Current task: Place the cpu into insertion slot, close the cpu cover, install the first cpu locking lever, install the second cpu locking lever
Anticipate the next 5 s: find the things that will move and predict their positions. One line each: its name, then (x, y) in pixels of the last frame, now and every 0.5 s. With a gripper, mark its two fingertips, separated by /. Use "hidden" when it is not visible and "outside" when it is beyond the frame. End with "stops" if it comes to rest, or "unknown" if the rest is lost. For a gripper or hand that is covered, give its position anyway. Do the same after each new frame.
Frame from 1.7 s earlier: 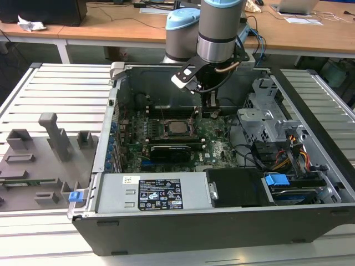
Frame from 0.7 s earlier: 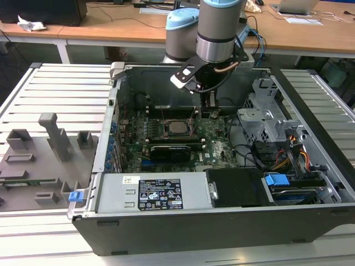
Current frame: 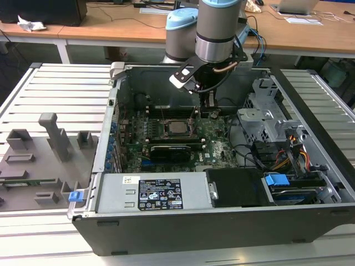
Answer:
metal CPU socket cover: (194, 120) (193, 120) (191, 120) (188, 122) (186, 124) (183, 125) (180, 127) stops
gripper: (204, 118)/(204, 118) (203, 118)/(203, 118) (202, 118)/(202, 118) (201, 119)/(201, 119) (197, 119)/(197, 119) (192, 121)/(192, 121) (186, 122)/(186, 122) (184, 122)/(184, 122) (180, 124)/(180, 123) (177, 125)/(177, 125) (176, 126)/(176, 126)

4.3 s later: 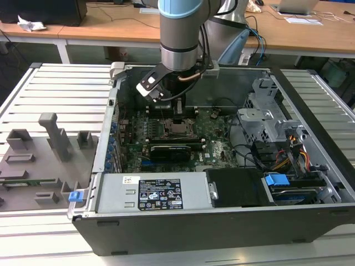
gripper: (178, 124)/(178, 124) (177, 126)/(177, 126) (176, 126)/(176, 126) (174, 126)/(174, 126) (173, 126)/(173, 126) stops

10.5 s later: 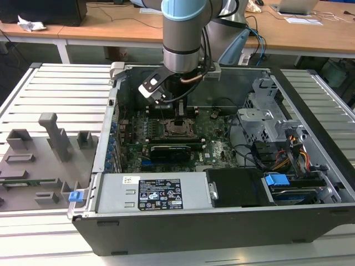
gripper: (179, 126)/(179, 126) (179, 125)/(179, 125) (179, 125)/(179, 124) (179, 123)/(179, 123) (179, 122)/(179, 121) (180, 120)/(180, 120) stops

